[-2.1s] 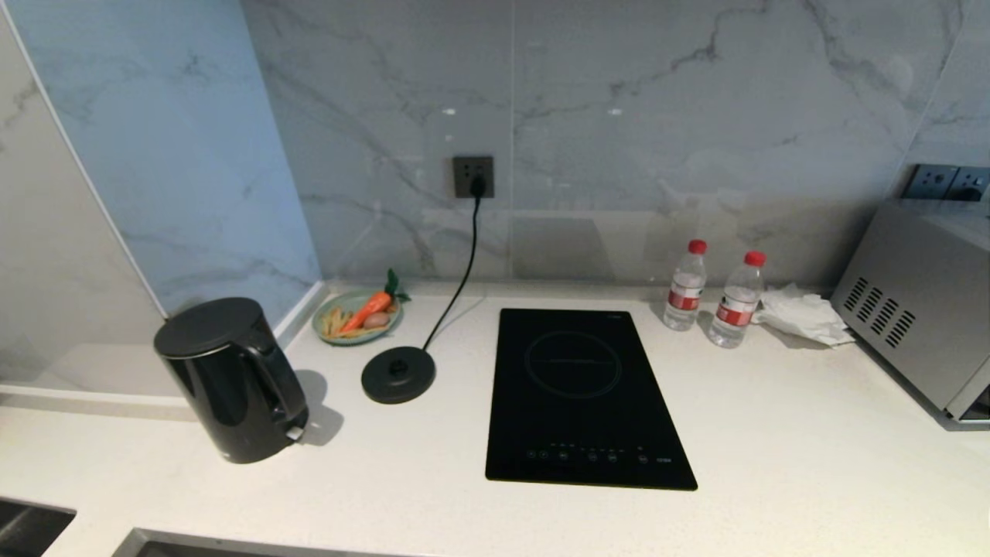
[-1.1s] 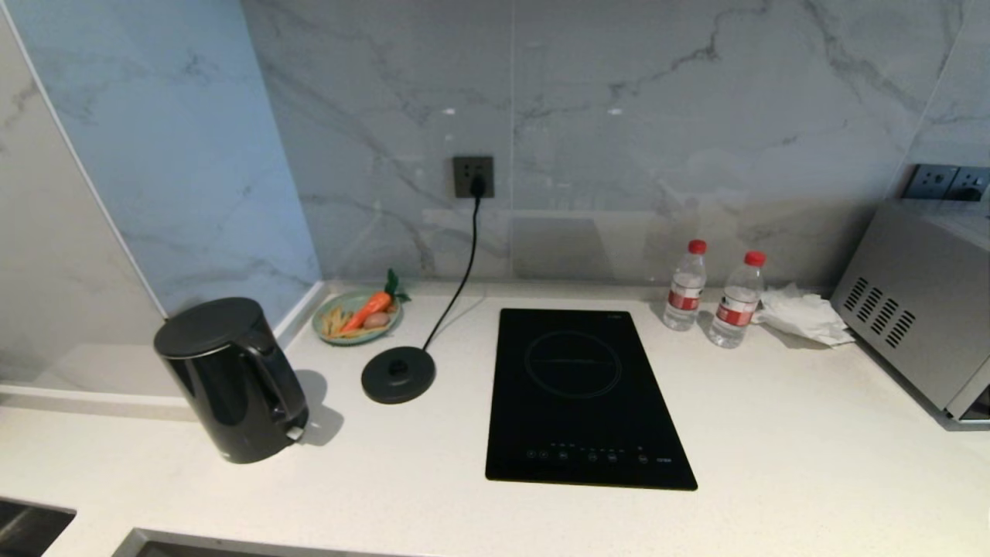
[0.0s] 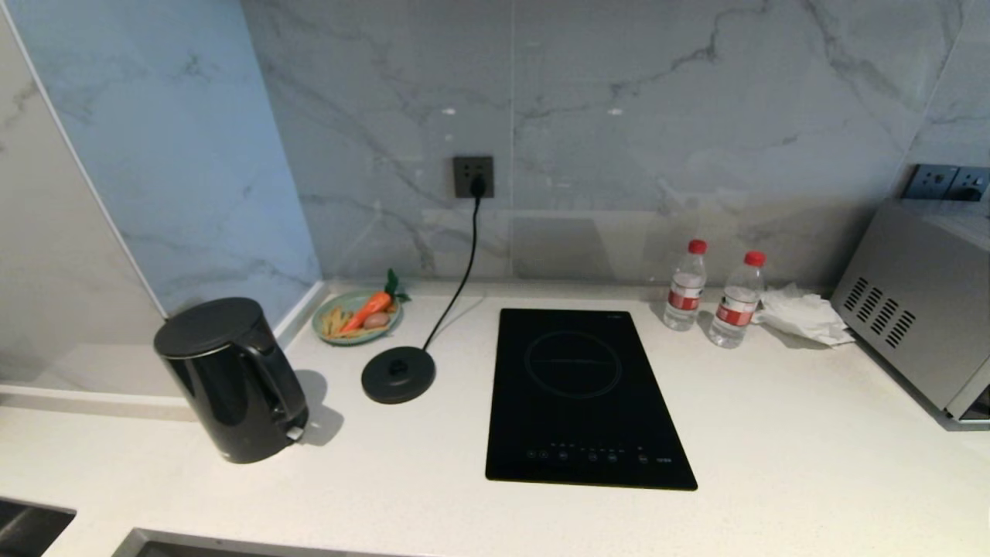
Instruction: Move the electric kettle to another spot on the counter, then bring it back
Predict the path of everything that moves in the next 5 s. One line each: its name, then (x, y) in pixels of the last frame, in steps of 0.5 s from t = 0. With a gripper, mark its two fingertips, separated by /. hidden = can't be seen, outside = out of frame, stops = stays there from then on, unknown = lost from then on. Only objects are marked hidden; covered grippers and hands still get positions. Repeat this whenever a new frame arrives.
robot's left gripper: outside outside outside outside (34, 509)/(37, 510) (105, 442)/(108, 443) (142, 430)/(145, 430) (169, 382)/(172, 381) (231, 397)/(234, 397) (262, 394)/(264, 394) (246, 409)/(291, 405)

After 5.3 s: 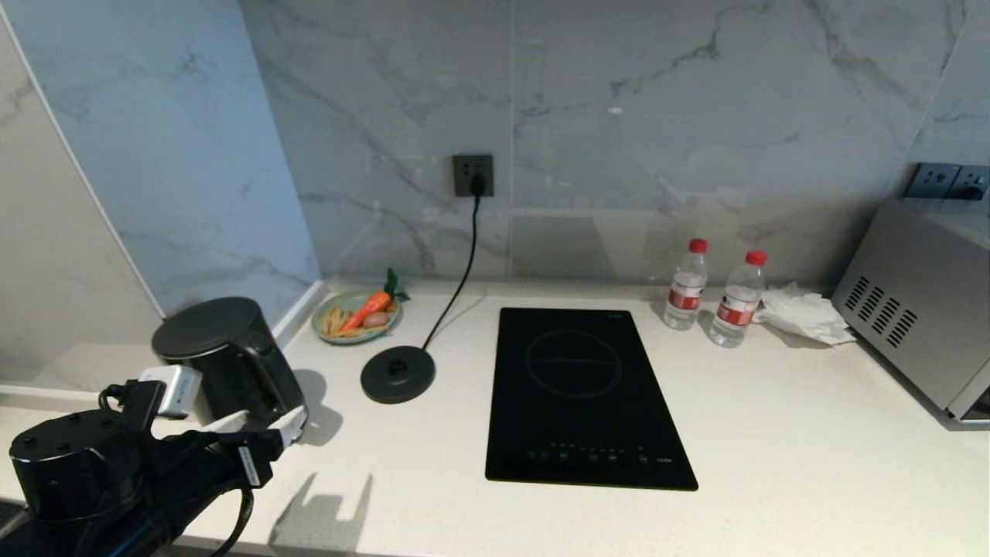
robot's left gripper: (241, 412)/(299, 406) (247, 399)/(313, 391) (245, 391)/(313, 380) (247, 378)/(315, 367) (259, 371)/(325, 362) (268, 362)/(331, 353) (273, 353)/(335, 345) (276, 347)/(337, 339) (277, 345)/(338, 337) (276, 345)/(337, 336) (281, 344)/(329, 337)

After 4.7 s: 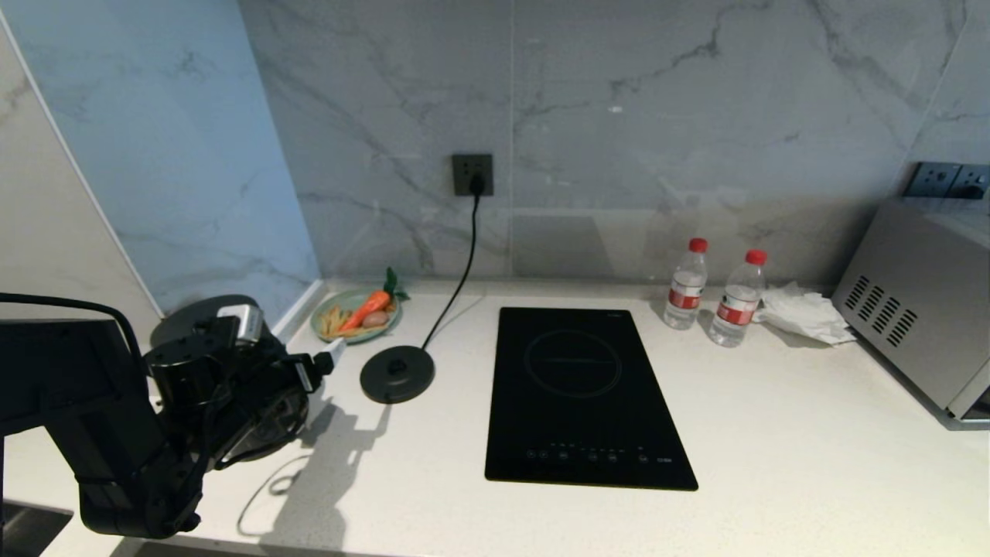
black electric kettle: (230, 378) (234, 378) (237, 382) (239, 388) (241, 395) (247, 384) (253, 374) (263, 363) (280, 353) (302, 342) (327, 331)
robot's left gripper: (275, 345)/(336, 336) (290, 344)/(321, 339) (299, 343)/(313, 341) (302, 339)/(316, 337) (301, 333)/(315, 331) (301, 321)/(316, 319) (306, 308)/(321, 306) (331, 301)/(346, 300) (350, 294)/(366, 293) (361, 282)/(377, 280) (382, 268)/(398, 266)

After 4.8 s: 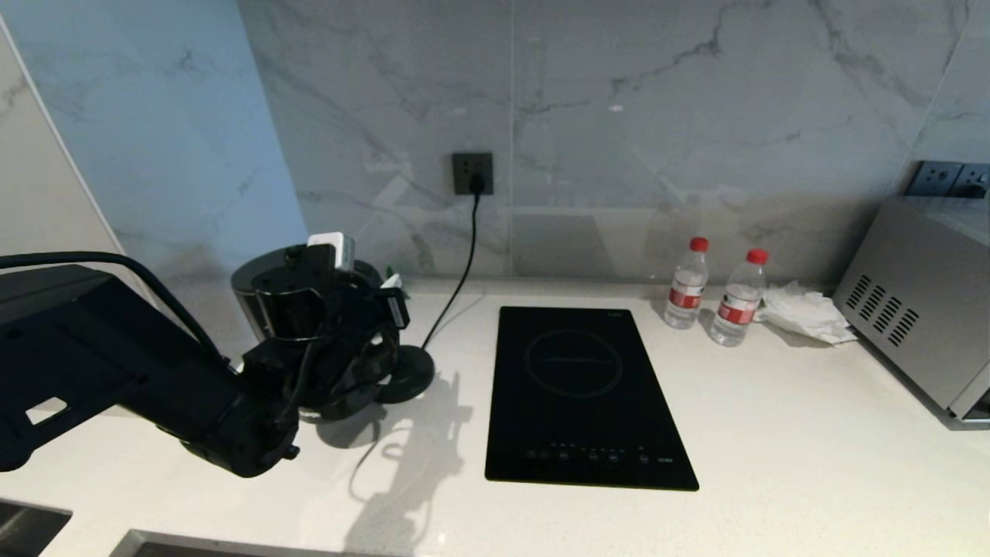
black electric kettle: (319, 334) (340, 327) (359, 323) (377, 326) (387, 325) (388, 323) (390, 322) (393, 323) (393, 322) (389, 340) (404, 360)
robot's left gripper: (375, 273)/(390, 272) (397, 269)/(412, 268) (417, 263)/(433, 262) (435, 266)/(450, 265) (443, 268)/(459, 268) (444, 266)/(460, 266) (445, 268)/(461, 268) (445, 268)/(461, 268) (443, 267)/(459, 267) (441, 285)/(457, 285) (460, 307)/(477, 308)

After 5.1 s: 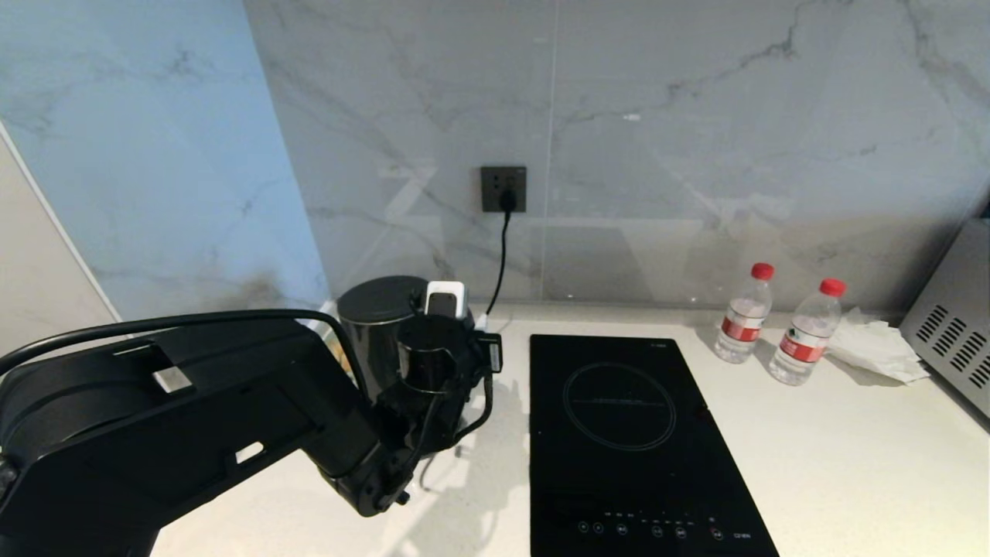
robot's left gripper: (463, 309)/(479, 309) (473, 316)/(490, 316) (481, 312)/(496, 312) (484, 310)/(499, 311) (482, 305)/(497, 305) (471, 316)/(486, 315) (467, 323)/(482, 322) (474, 324)/(489, 324) stops

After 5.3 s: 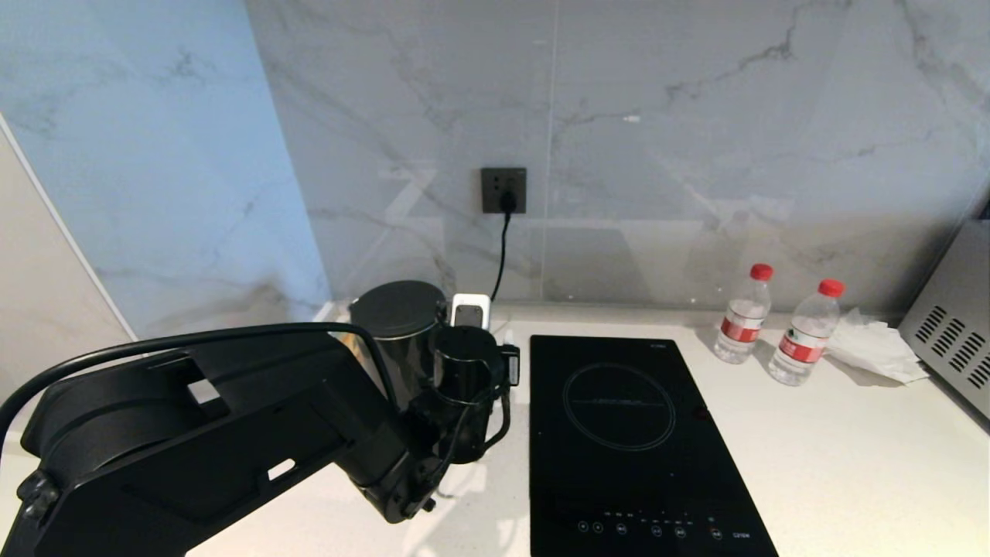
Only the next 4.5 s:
robot's left gripper: (462, 325)/(504, 325) (452, 331)/(511, 333) (441, 338)/(507, 340) (442, 351)/(512, 355) (447, 367)/(521, 373) (431, 378)/(505, 385) (427, 416)/(503, 429) (462, 446)/(534, 468) (484, 439)/(553, 460) (494, 431)/(562, 450)

